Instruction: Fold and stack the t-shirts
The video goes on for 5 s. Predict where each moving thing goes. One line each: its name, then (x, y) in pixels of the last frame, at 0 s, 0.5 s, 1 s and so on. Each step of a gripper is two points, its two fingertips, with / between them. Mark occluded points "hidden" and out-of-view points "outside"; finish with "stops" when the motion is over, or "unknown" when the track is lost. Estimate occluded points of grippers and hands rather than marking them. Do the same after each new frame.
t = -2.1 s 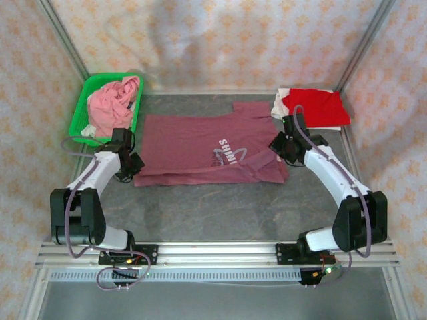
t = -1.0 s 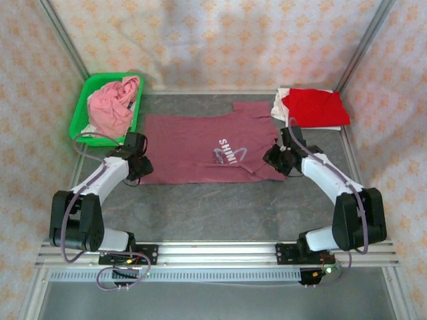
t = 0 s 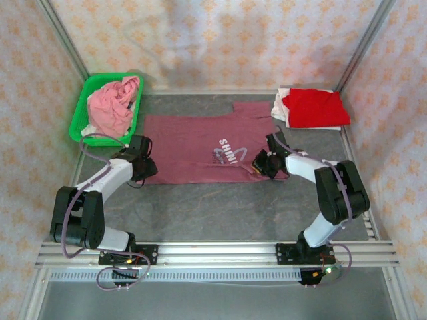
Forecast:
robot's left gripper: (143, 173)/(151, 170) (143, 173)/(151, 170) (144, 174)/(153, 171) (146, 167)/(158, 163) (146, 169)/(158, 165) (145, 170)/(158, 165) (146, 172)/(158, 167) (147, 174)/(159, 170) (147, 174)/(159, 170) (146, 173)/(159, 169) (143, 177)/(155, 171)
robot's right gripper: (254, 166)/(255, 167) (253, 159)/(256, 162) (253, 169)/(259, 175) (249, 169)/(254, 175) (251, 168)/(251, 169) (251, 149)/(251, 149) (245, 142)/(245, 142) (238, 140)/(238, 140) (232, 129)/(238, 129) (253, 145)/(262, 149) (263, 158)/(269, 162)

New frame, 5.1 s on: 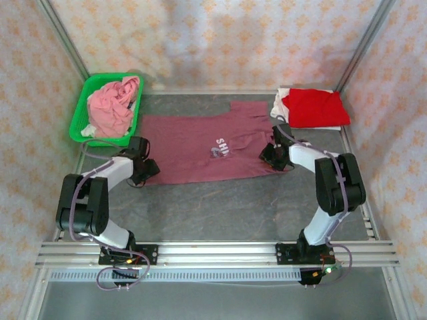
maroon t-shirt: (210, 144) (212, 146) (213, 147) (213, 147) (213, 147) (215, 150) (218, 153) (219, 157) stops
robot's left gripper: (142, 177)/(154, 171) (142, 178)/(155, 173) (143, 177)/(155, 173) (143, 178)/(155, 173) (143, 178)/(156, 173) (143, 178)/(156, 173) (143, 177)/(156, 172) (148, 186)/(161, 181) (144, 159)/(159, 153) (146, 123)/(162, 119) (149, 122)/(166, 119)
robot's right gripper: (263, 158)/(269, 163) (271, 165)/(277, 170) (256, 144)/(261, 147) (248, 144)/(248, 144) (247, 132)/(252, 136) (256, 152)/(260, 155) (263, 155)/(266, 158) (272, 170)/(275, 173) (275, 142)/(281, 147) (265, 99)/(274, 104) (260, 107)/(271, 110)

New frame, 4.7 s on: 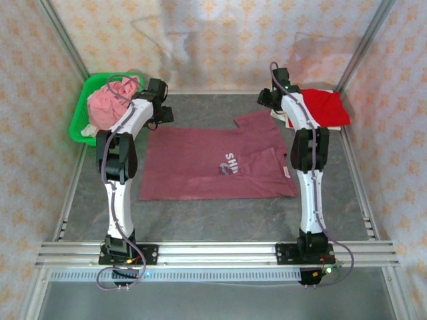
robot's left gripper: (149, 122)/(166, 119) (149, 125)/(165, 122) (149, 125)/(165, 123) (148, 129)/(162, 126) (148, 123)/(158, 121) (146, 125)/(159, 122) (149, 128)/(159, 125) (155, 126)/(155, 126) (152, 127)/(152, 127) (148, 134)/(148, 134) (147, 133)/(147, 133)
robot's right gripper: (261, 101)/(271, 104) (260, 108)/(270, 111) (263, 109)/(266, 110) (262, 110)/(263, 110) (257, 96)/(257, 96) (260, 100)/(260, 100) (268, 102)/(268, 102) (273, 101)/(273, 101) (273, 105)/(273, 105) (277, 111)/(277, 111) (280, 114)/(280, 114)

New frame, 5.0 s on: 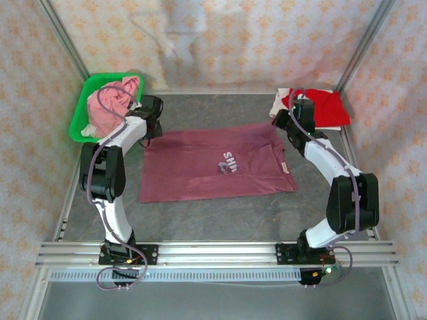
maroon t-shirt: (218, 163) (218, 168) (218, 170) stops
robot's left gripper: (147, 133)/(147, 133) (146, 144)/(147, 144) (143, 144)/(144, 144) (135, 155)/(146, 154) (154, 149)/(163, 149) (157, 152)/(166, 152) stops
robot's right gripper: (280, 114)/(280, 114) (281, 125)/(281, 125) (283, 130)/(283, 130) (284, 140)/(289, 142) (256, 132)/(264, 134) (248, 142)/(256, 143) (250, 148)/(251, 148) (254, 139)/(254, 139) (248, 139)/(258, 140) (250, 146)/(251, 146) (253, 148)/(253, 148)

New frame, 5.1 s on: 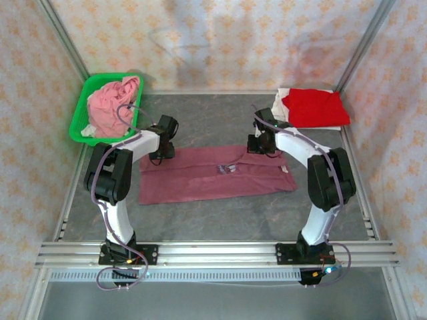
maroon t-shirt: (218, 172) (218, 172) (218, 172) (218, 172) (218, 172) (216, 174) (214, 176) (212, 179) (200, 179) (193, 178) (194, 175)
robot's left gripper: (157, 155)/(165, 154) (157, 155)/(166, 154) (157, 155)/(166, 154) (159, 156)/(167, 156) (159, 156)/(167, 156) (159, 155)/(168, 154) (161, 153)/(169, 153) (160, 171)/(168, 170) (158, 181)/(167, 180) (163, 167)/(171, 165) (167, 152)/(175, 151)
robot's right gripper: (253, 149)/(253, 149) (245, 143)/(255, 144) (247, 147)/(247, 147) (250, 146)/(250, 146) (249, 154)/(249, 154) (254, 173)/(257, 173) (265, 158)/(267, 159) (255, 157)/(255, 158) (219, 134)/(220, 134) (230, 132)/(233, 132) (233, 132)/(235, 133)

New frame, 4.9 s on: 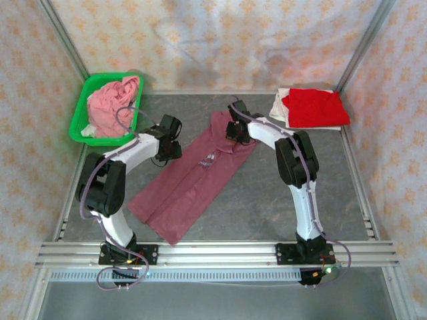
maroon t-shirt: (193, 178) (198, 167) stops
robot's left gripper: (168, 155)/(175, 154) (162, 144)/(171, 142) (167, 161)/(175, 160) stops
robot's right gripper: (233, 136)/(235, 137) (231, 119)/(234, 119) (233, 120)/(238, 122) (233, 119)/(233, 119) (237, 115)/(240, 118) (234, 121)/(240, 125) (235, 124)/(235, 125) (240, 123)/(240, 123) (243, 128)/(243, 128) (244, 129)/(244, 129) (239, 119)/(242, 122)

